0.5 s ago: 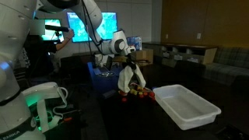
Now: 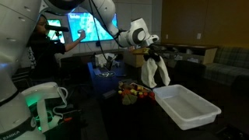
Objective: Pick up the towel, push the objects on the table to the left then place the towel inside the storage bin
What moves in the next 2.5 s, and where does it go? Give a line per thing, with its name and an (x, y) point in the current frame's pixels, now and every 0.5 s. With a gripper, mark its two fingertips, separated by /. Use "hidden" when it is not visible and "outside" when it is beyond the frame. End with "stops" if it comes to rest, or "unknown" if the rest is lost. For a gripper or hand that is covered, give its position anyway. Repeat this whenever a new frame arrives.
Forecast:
white towel: (154, 72) (169, 79) (176, 90) (182, 101) (184, 106) (184, 106)
gripper: (156, 64)/(155, 64) (171, 70)/(170, 70) (184, 77)/(177, 76) (194, 75)/(180, 74) (178, 72)/(164, 70) (166, 80)/(152, 76)

